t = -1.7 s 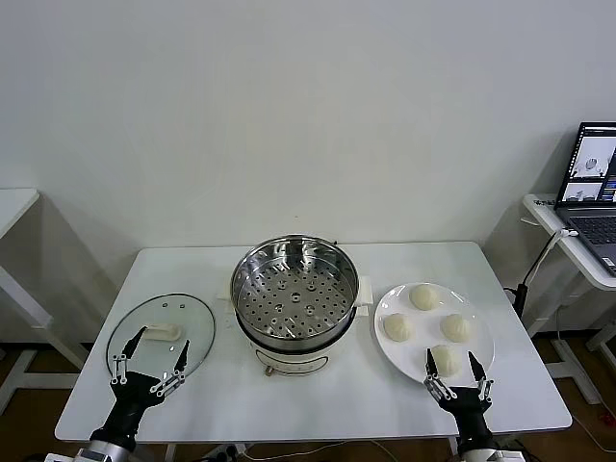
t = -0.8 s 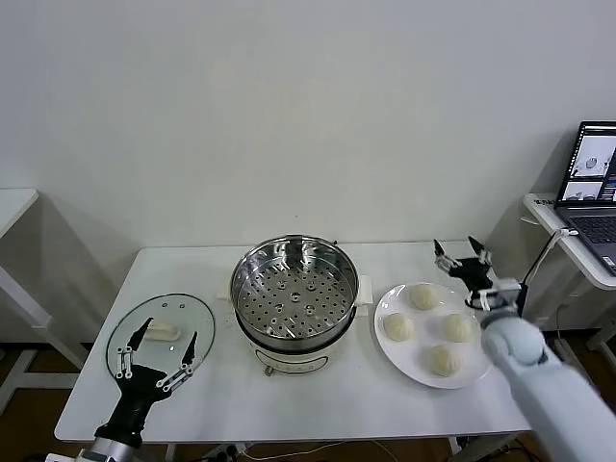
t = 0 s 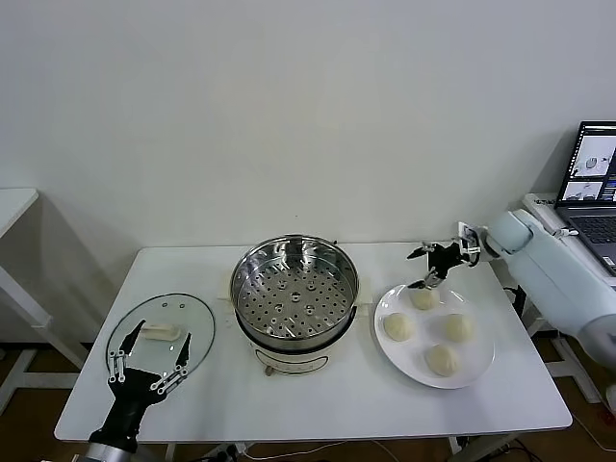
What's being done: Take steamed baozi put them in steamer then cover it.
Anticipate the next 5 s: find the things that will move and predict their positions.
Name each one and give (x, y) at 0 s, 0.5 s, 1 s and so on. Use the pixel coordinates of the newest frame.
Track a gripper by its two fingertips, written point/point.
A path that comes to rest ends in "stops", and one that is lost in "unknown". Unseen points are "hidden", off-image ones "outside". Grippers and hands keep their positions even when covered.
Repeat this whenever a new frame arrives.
white baozi: (424, 296) (424, 296) (423, 296) (413, 285) (391, 255) (362, 233) (317, 243) (299, 264) (293, 269) stops
robot's right gripper: (418, 267)/(420, 296) (427, 277)/(435, 305) (428, 283)/(437, 310) (426, 286)/(433, 308) (406, 256)/(419, 276) (341, 220)/(365, 235) (303, 247)/(330, 253) (290, 263)/(318, 266) (282, 267)/(314, 271) (296, 241)/(330, 254) (379, 241)/(400, 270)

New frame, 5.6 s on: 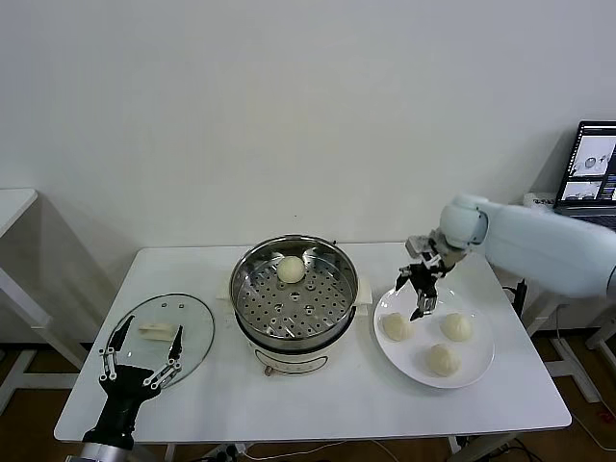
white baozi: (398, 326) (397, 326) (397, 324) (397, 289) (351, 262) (293, 276) (269, 296) (263, 302) stops
robot's left gripper: (129, 319)/(180, 329) (127, 320)/(178, 330) (125, 320)/(176, 329) (127, 314)/(179, 324) (128, 311)/(180, 322) (128, 309)/(181, 319) (126, 309)/(179, 319) (122, 308)/(175, 317) (127, 309)/(180, 318) (128, 313)/(181, 323) (127, 314)/(179, 324)
robot's right gripper: (403, 295)/(416, 326) (397, 309)/(408, 339) (397, 314)/(405, 338) (398, 276)/(408, 299) (345, 249)/(359, 272) (291, 272)/(303, 294) (267, 287)/(278, 310) (263, 283)/(277, 314) (316, 250)/(332, 282) (412, 279)/(432, 312) (440, 327)/(460, 360)

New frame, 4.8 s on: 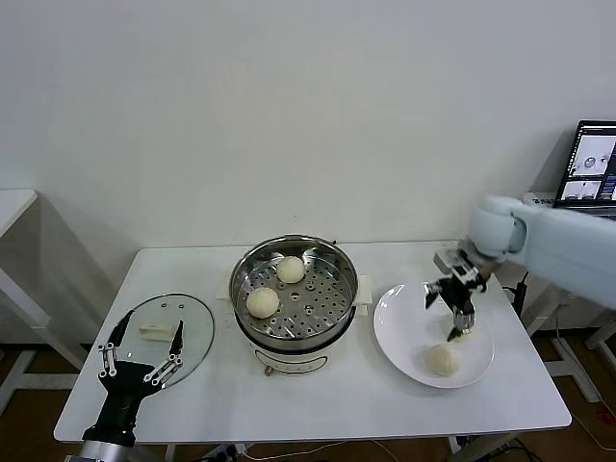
white baozi: (443, 360) (443, 360) (443, 360) (429, 326) (395, 289) (340, 276) (312, 297) (308, 307) (303, 317) stops
robot's left gripper: (128, 314)/(181, 324) (125, 314)/(177, 324) (121, 313)/(174, 322) (120, 310)/(173, 319) (124, 308)/(177, 317) (122, 306)/(176, 315) (118, 305)/(172, 314) (114, 305)/(168, 313) (113, 306)/(167, 315) (119, 304)/(172, 313) (119, 304)/(172, 313)
robot's right gripper: (435, 314)/(456, 346) (443, 337)/(462, 370) (443, 346)/(458, 375) (435, 332)/(450, 357) (388, 259)/(412, 279) (323, 270)/(354, 277) (299, 307)/(329, 305) (294, 322)/(325, 317) (291, 297)/(330, 296) (378, 232)/(404, 260) (448, 276)/(462, 307)

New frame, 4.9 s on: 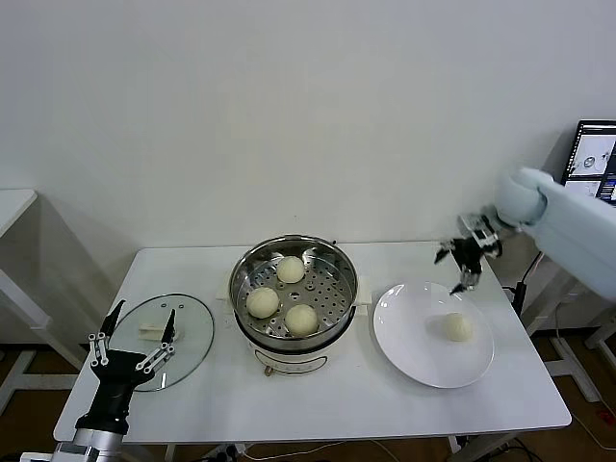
white baozi: (457, 327) (457, 327) (457, 327) (451, 310) (414, 297) (372, 286) (330, 274) (325, 282) stops
robot's left gripper: (119, 304)/(172, 313) (118, 308)/(172, 316) (118, 309)/(171, 318) (121, 309)/(174, 318) (125, 306)/(177, 316) (124, 305)/(176, 314) (120, 304)/(173, 313) (118, 304)/(172, 313) (114, 302)/(168, 311) (114, 296)/(168, 308) (121, 284)/(169, 301)
robot's right gripper: (444, 268)/(458, 300) (461, 307)/(472, 338) (458, 313)/(466, 343) (453, 301)/(461, 325) (408, 245)/(420, 269) (352, 249)/(366, 272) (330, 265)/(345, 287) (325, 272)/(338, 294) (322, 268)/(339, 296) (311, 247)/(324, 281) (346, 167)/(322, 199)

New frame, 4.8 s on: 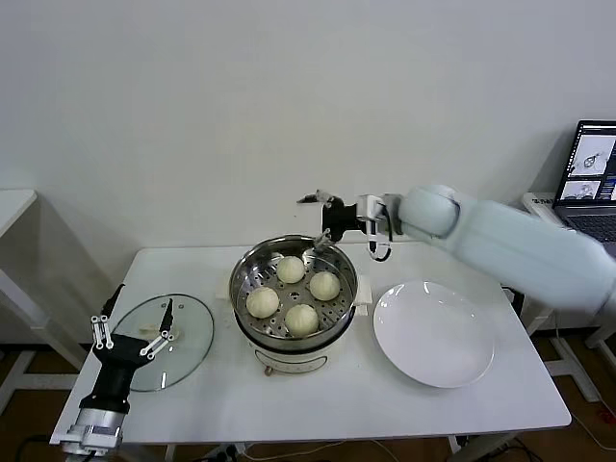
glass lid with white handle: (160, 342) (160, 342) (160, 342) (160, 342) (160, 342) (160, 342) (160, 342) (160, 342) (156, 342) (133, 309) (187, 272)
robot's left gripper: (119, 288)/(171, 303) (123, 287)/(164, 305) (143, 318)/(162, 340) (144, 326)/(158, 348) (145, 314)/(158, 335) (147, 307)/(159, 327) (149, 303)/(161, 324) (154, 310)/(160, 320) (153, 314)/(155, 318) (122, 281)/(126, 284) (157, 231)/(161, 235)
robot's right gripper: (305, 200)/(301, 239) (406, 180)/(371, 199) (456, 254)/(418, 259) (461, 285)/(423, 287) (462, 296)/(424, 298) (459, 299)/(421, 302) (456, 298)/(418, 302) (454, 298)/(416, 302) stops

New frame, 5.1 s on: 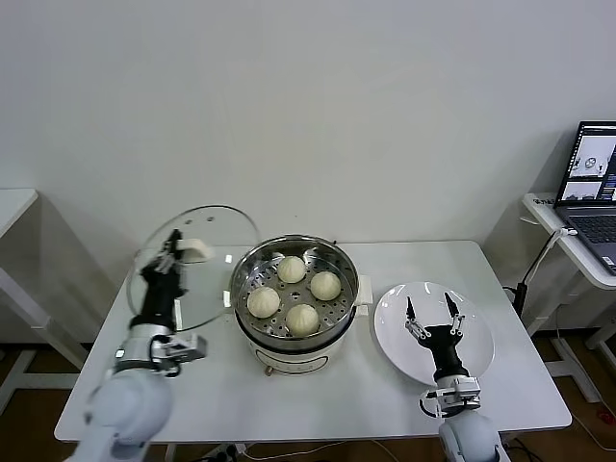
glass lid with white handle: (194, 268) (250, 270) (292, 274) (296, 278) (296, 281) stops
robot's left gripper: (170, 230)/(174, 234) (254, 234)/(256, 239) (283, 238)/(285, 243) (292, 240)/(292, 245) (296, 243)/(296, 248) (294, 247)/(294, 251) (293, 249)/(293, 253) (292, 251)/(292, 255) (290, 245)/(292, 263) (277, 247)/(286, 278) (191, 245)/(228, 269)

